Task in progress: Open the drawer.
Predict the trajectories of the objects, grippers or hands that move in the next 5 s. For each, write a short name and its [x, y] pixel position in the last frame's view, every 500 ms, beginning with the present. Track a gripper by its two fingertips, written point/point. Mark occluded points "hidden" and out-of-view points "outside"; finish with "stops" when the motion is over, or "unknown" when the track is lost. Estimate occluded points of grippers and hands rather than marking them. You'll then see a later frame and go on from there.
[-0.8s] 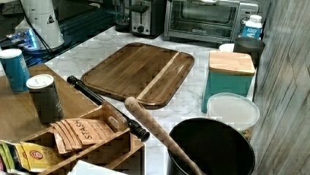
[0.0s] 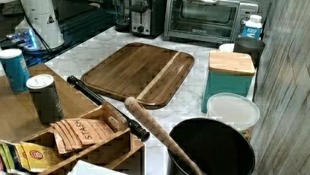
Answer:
black robot gripper: outside outside outside [87, 51]/[127, 46] [79, 64]/[118, 61] [77, 72]/[115, 69] [79, 76]/[116, 72] [84, 84]/[120, 79] [91, 94]/[124, 88] [98, 99]/[132, 94] [104, 102]/[138, 97]

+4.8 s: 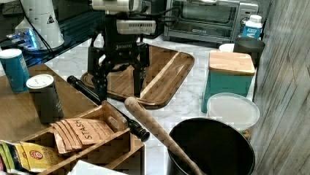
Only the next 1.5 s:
wooden drawer with black handle: [107, 109] [111, 108] [114, 106] [118, 105]
black robot gripper: [103, 102]/[137, 97] [107, 102]/[140, 97] [111, 102]/[143, 97] [115, 102]/[146, 97]

